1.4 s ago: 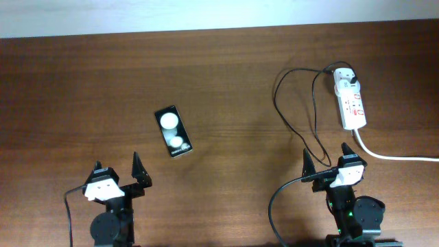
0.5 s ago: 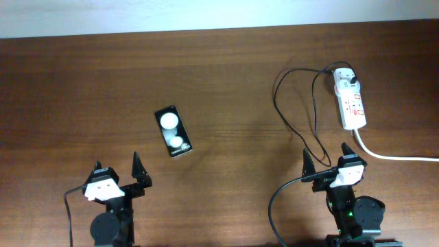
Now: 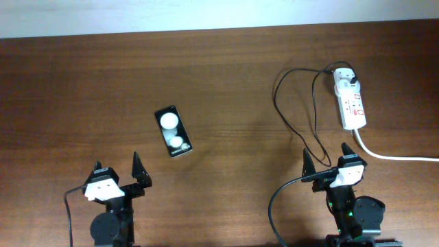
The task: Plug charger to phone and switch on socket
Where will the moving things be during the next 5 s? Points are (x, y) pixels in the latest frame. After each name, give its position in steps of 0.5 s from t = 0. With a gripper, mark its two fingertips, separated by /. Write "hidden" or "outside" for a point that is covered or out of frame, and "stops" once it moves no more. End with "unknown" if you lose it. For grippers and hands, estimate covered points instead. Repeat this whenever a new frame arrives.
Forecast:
robot's left gripper: (100, 163)/(135, 154) (100, 163)/(135, 154) (100, 163)/(135, 154) (100, 163)/(135, 154) (100, 163)/(135, 154) (100, 163)/(135, 154) (102, 151)/(139, 146) (132, 104)/(167, 101) (145, 112)/(178, 103) (155, 133)/(184, 121) (159, 134)/(188, 123)

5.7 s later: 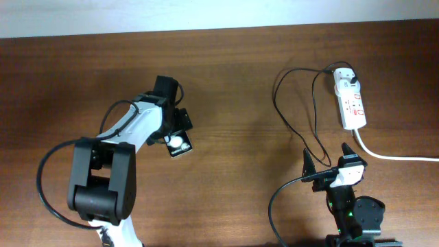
black smartphone: (173, 131) (169, 134) (170, 134) (170, 135) (181, 146) (179, 130) (182, 127) (185, 124) (187, 121) (193, 124) (201, 128)
robot's left gripper: (158, 138)/(185, 127) (159, 139)/(181, 130) (160, 140)/(181, 132) (154, 135)/(177, 126) (170, 150)/(192, 139) (173, 138)/(184, 120) (182, 131)/(188, 111) (184, 130)/(188, 109) (184, 130)/(188, 108) (185, 131)/(190, 108) (195, 135)/(203, 113)
robot's right gripper: (307, 150)/(343, 144) (307, 150)/(343, 144) (307, 150)/(343, 144) (307, 150)/(343, 144) (307, 150)/(343, 144) (307, 150)/(343, 144) (272, 189)/(276, 181) (273, 192)/(275, 180) (264, 137)/(277, 131) (203, 140)/(230, 129) (188, 136)/(211, 131)

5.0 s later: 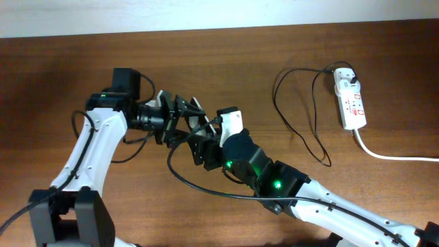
black smartphone: (201, 128) (210, 128) (211, 128) (223, 132) (231, 143) (216, 147) (204, 151) (202, 149) (200, 148) (204, 141) (211, 138)
robot's left gripper: (195, 135)/(203, 113) (203, 135)/(213, 114) (202, 134)/(212, 114) (176, 131)/(190, 110) (138, 192)/(165, 184) (174, 172)/(170, 149) (204, 152)/(202, 133) (204, 140)/(203, 135) (202, 137)/(202, 136) (209, 128)/(209, 127) (223, 134)/(223, 134)
robot's right gripper: (188, 136)/(211, 131) (198, 138)/(210, 136) (206, 136)/(211, 135) (225, 143)/(226, 143) (241, 154)/(241, 154) (221, 155)/(221, 156) (203, 159)/(203, 159) (202, 156)/(202, 156) (206, 154)/(212, 166) (249, 168)/(262, 181) (296, 187)/(320, 207)

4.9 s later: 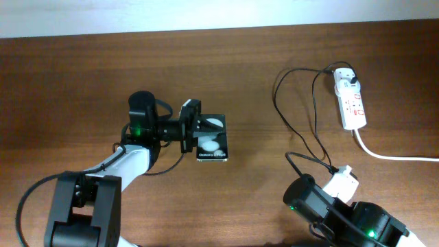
black smartphone: (211, 138) (210, 139) (210, 140) (210, 140) (211, 136) (203, 137) (184, 141) (184, 120) (192, 126) (198, 131) (198, 132)
robot's left gripper: (223, 132)/(223, 131) (222, 136)/(222, 135) (222, 136)/(222, 135) (222, 136)/(222, 135) (223, 129)/(223, 129) (216, 126)/(215, 126) (192, 152)/(192, 153) (190, 90)/(190, 89) (195, 97)/(195, 97) (205, 124)/(205, 124) (205, 124)/(205, 124)
robot's right gripper: (294, 185)/(316, 204) (294, 187)/(320, 209) (292, 187)/(321, 210) (292, 187)/(321, 211) (292, 187)/(321, 211) (292, 193)/(322, 217) (291, 196)/(321, 219) (290, 196)/(320, 219) (292, 195)/(322, 218) (295, 178)/(325, 201) (287, 130)/(321, 151)

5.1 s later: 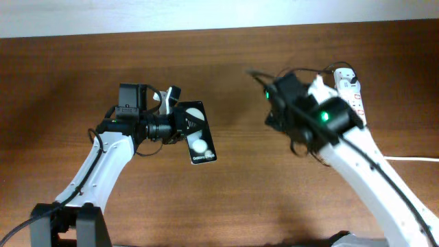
black smartphone: (198, 132) (198, 133) (198, 134) (197, 134) (196, 133) (196, 132) (196, 132) (196, 132) (197, 132) (202, 131) (212, 115)
black charger cable: (307, 106) (307, 106) (307, 106) (306, 109) (303, 116) (300, 120) (302, 120) (312, 123) (330, 131) (328, 145) (322, 154)
robot's left gripper: (205, 125)/(205, 124) (205, 125)/(205, 125) (205, 126)/(205, 125) (204, 126)/(204, 125) (203, 125)/(203, 124) (203, 124)/(203, 123) (203, 124)/(203, 123) (203, 124)/(203, 123) (204, 124)/(204, 124) (209, 126)/(210, 126) (221, 106)/(221, 106)
robot's right gripper: (282, 113)/(317, 132) (275, 59)/(303, 77) (271, 78)/(293, 91) (272, 88)/(272, 88) (249, 136)/(252, 136) (255, 111)/(278, 118) (277, 102)/(284, 107) (282, 108)/(282, 108) (310, 115)/(310, 115) (317, 172)/(318, 172) (300, 185)/(300, 185)

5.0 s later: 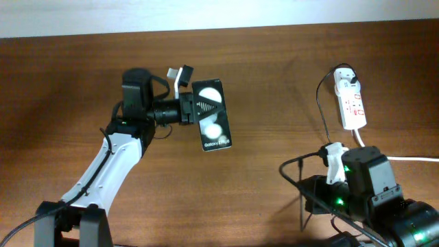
black charger cable: (322, 154) (311, 151) (303, 154) (301, 152) stops
robot's right gripper: (300, 185)/(300, 185) (269, 172)/(270, 172) (235, 180)/(236, 180) (231, 173)/(231, 173) (231, 173)/(231, 173) (231, 173)/(232, 173) (228, 179)/(228, 179) (229, 173)/(230, 173) stops

